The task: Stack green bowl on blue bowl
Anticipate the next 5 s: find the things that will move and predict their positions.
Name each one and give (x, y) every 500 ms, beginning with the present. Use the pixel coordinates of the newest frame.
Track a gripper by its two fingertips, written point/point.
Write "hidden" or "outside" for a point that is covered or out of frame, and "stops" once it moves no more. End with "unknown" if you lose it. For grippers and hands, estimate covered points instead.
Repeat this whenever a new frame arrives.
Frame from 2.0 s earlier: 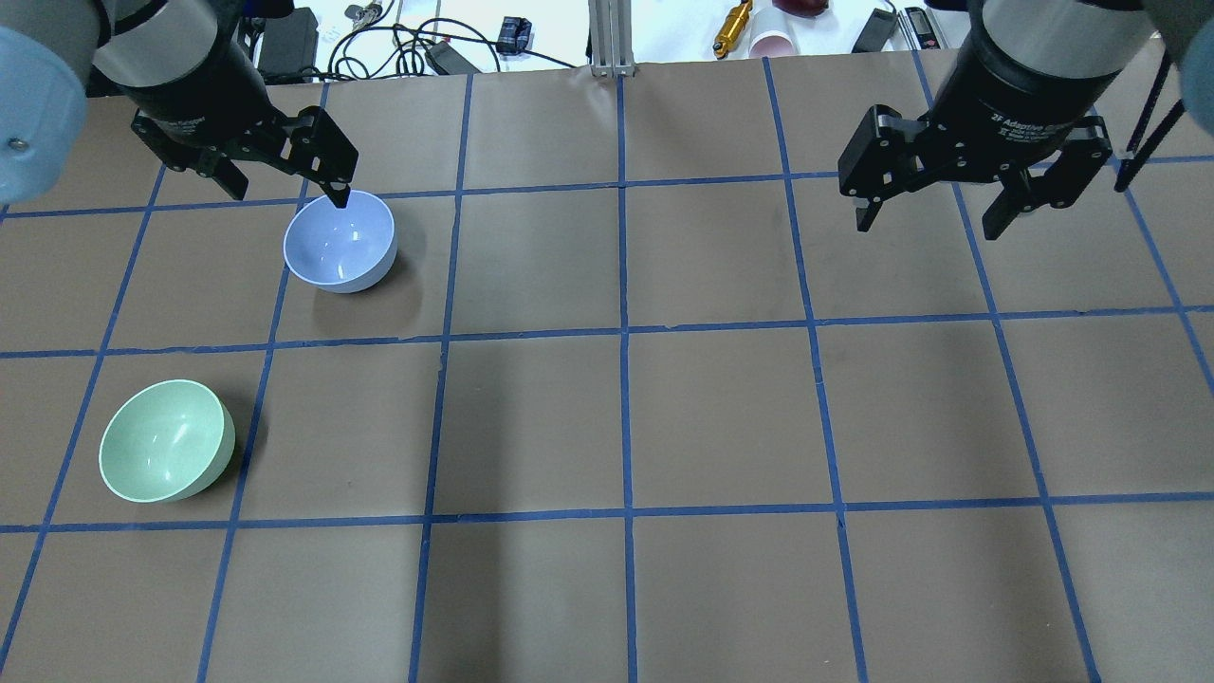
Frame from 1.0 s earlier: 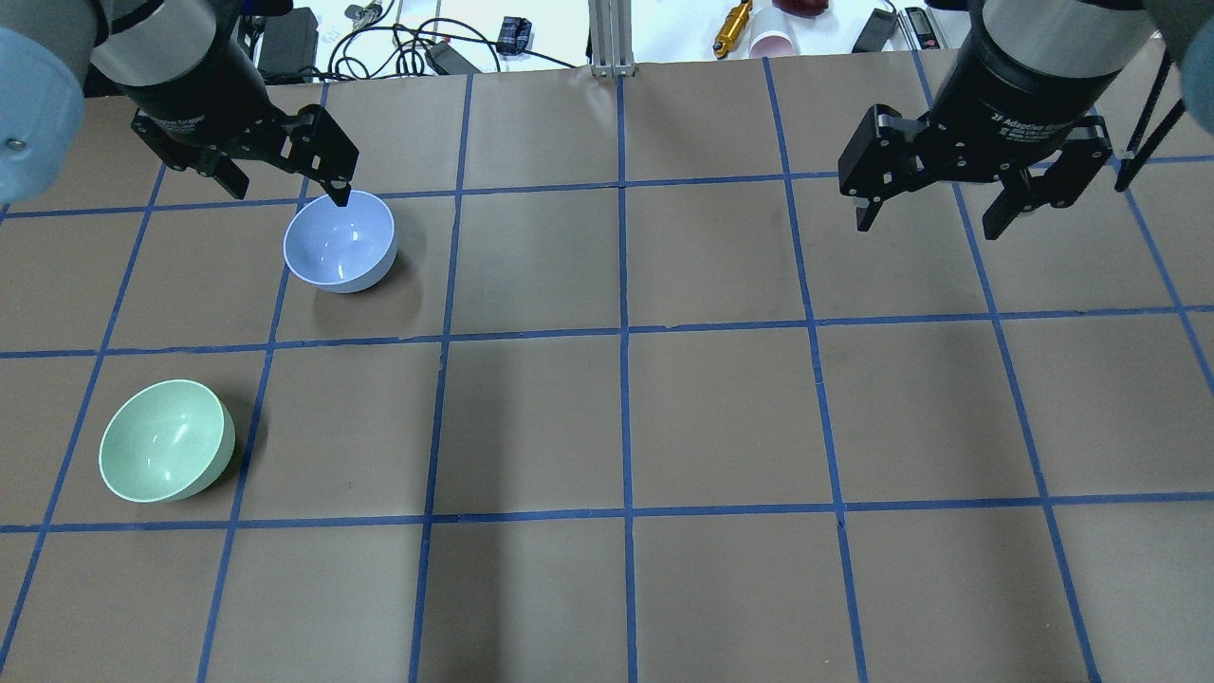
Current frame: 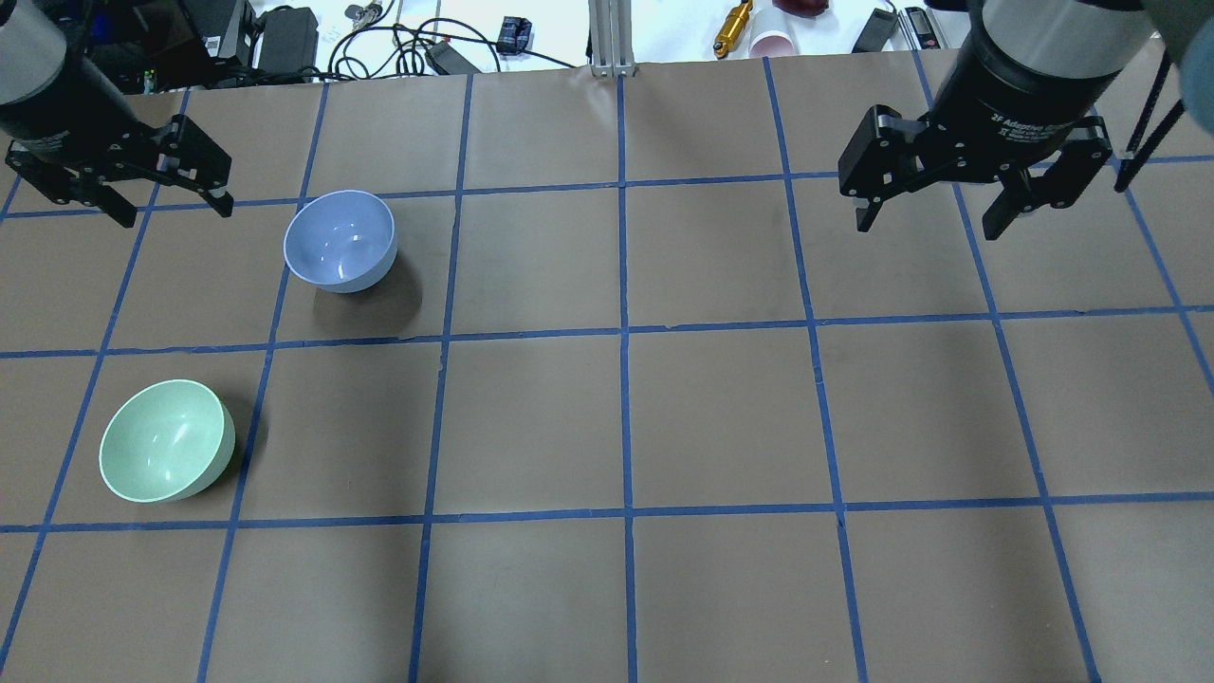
green bowl: (167, 440) (167, 440) (167, 440) (167, 440) (167, 440) (167, 440) (167, 440) (167, 451) (157, 437) (148, 388) (208, 298)
robot's left gripper: (137, 220)/(227, 210) (64, 299)/(146, 288) (23, 374)/(93, 367) (43, 410)/(105, 409) (70, 437)/(128, 438) (93, 455)/(148, 455) (110, 459)/(152, 458) (133, 459)/(136, 459) (124, 448)/(127, 448) (111, 393)/(114, 393) (168, 303)/(171, 303)

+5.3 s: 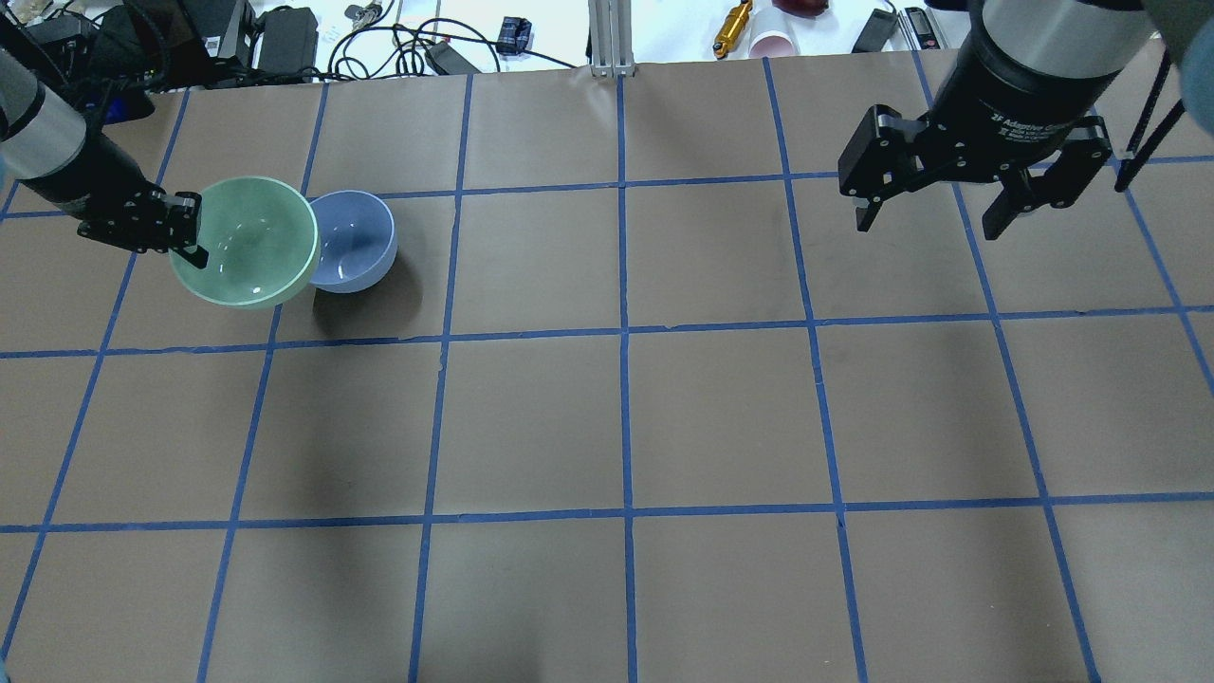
green bowl: (245, 243) (271, 220) (297, 197) (309, 207) (311, 212) (314, 216) (323, 227) (332, 233) stops
robot's left gripper: (200, 261)/(203, 261) (234, 220)/(238, 220) (258, 211)/(261, 210) (269, 223)/(272, 223) (271, 228)/(274, 228) (273, 230)/(276, 230) (277, 237)/(281, 236) (241, 224)/(294, 216) (251, 194)/(319, 188) (255, 178)/(333, 178) (267, 186)/(358, 197)

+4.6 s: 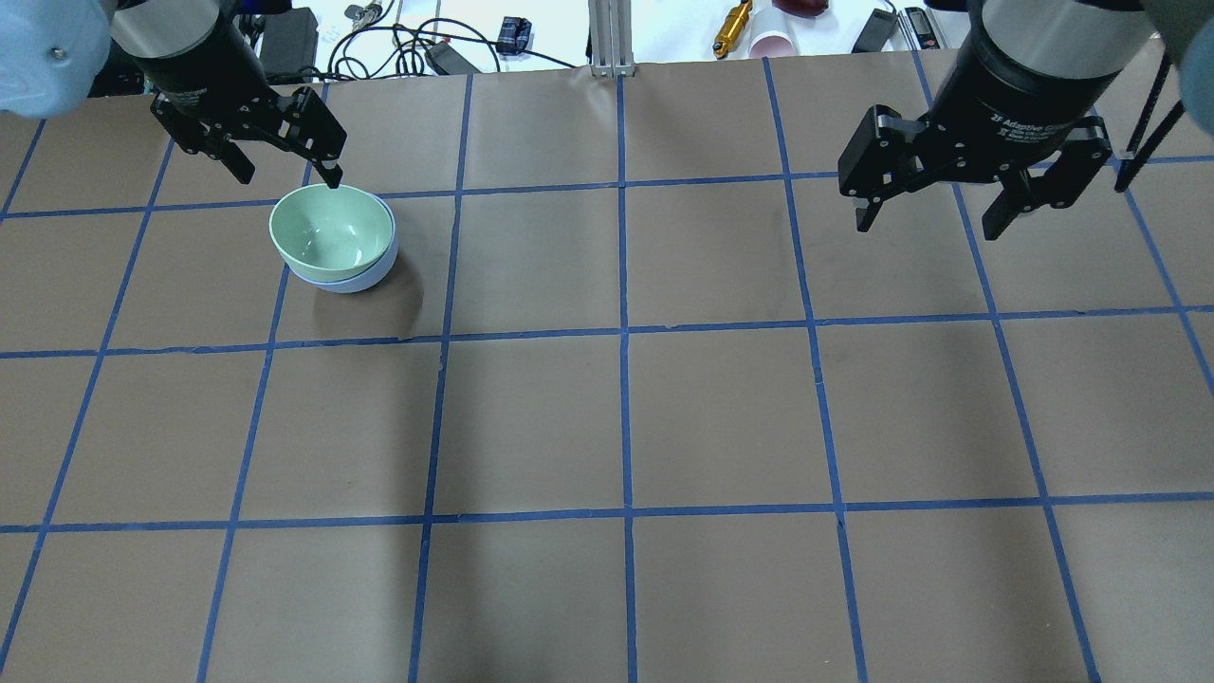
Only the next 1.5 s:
robot's left gripper: (255, 177)/(337, 181) (262, 188)/(355, 199) stops

